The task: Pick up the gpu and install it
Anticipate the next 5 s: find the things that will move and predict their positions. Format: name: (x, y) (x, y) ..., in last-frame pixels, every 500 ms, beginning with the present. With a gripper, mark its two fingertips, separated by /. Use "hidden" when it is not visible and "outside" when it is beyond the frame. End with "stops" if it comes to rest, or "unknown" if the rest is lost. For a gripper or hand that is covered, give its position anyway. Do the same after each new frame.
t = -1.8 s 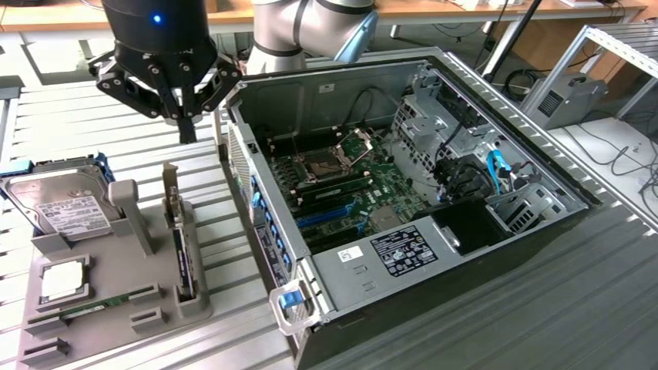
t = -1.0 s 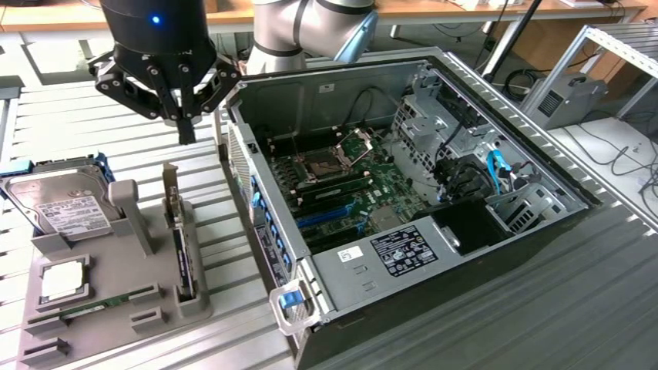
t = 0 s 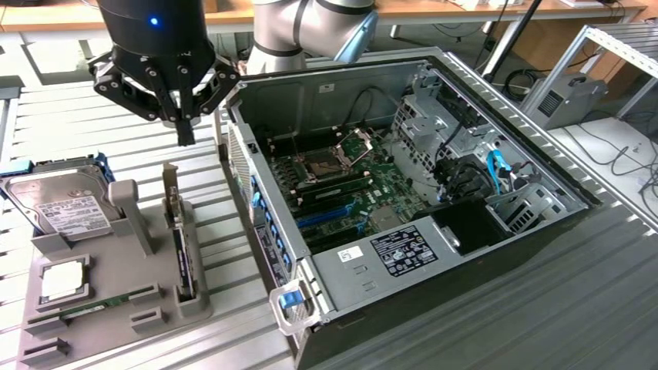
gripper: (187, 141)/(187, 142) (183, 148)/(182, 148) (177, 158)/(177, 158) (176, 163)/(176, 163) (176, 166)/(175, 166) (176, 168)/(176, 169) (177, 173)/(177, 173) (178, 176)/(177, 177) (179, 179)/(178, 180) (179, 183)/(179, 183) (180, 186)/(179, 186)

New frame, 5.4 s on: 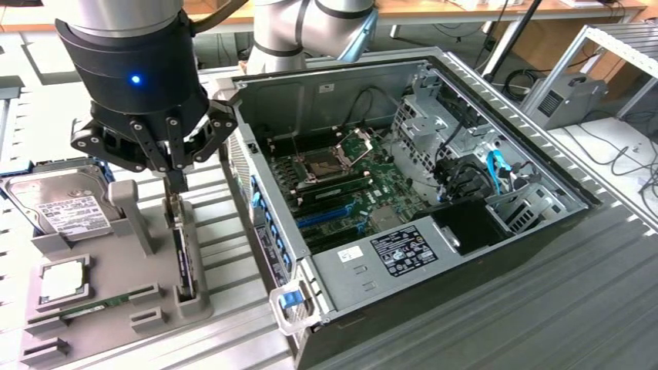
gripper: (181, 187)/(180, 188) (181, 190)/(181, 190) (182, 192)/(181, 193) (182, 195)/(182, 195) (183, 197)/(182, 197) (183, 199)/(183, 199) (184, 201)/(183, 202) (185, 203)/(184, 204) (185, 205)/(184, 205) stops

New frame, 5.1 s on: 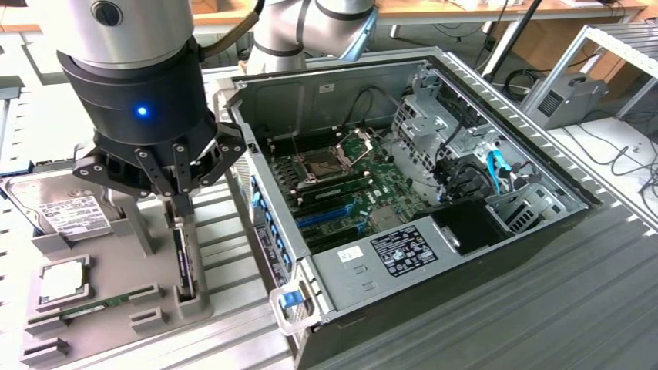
gripper: (186, 210)/(186, 210) (187, 212)/(186, 212) (188, 215)/(187, 216) (188, 218)/(188, 218) (189, 220)/(188, 220) (189, 220)/(188, 220) (189, 220)/(188, 220) (196, 219)/(181, 222) (205, 216)/(171, 224) stops

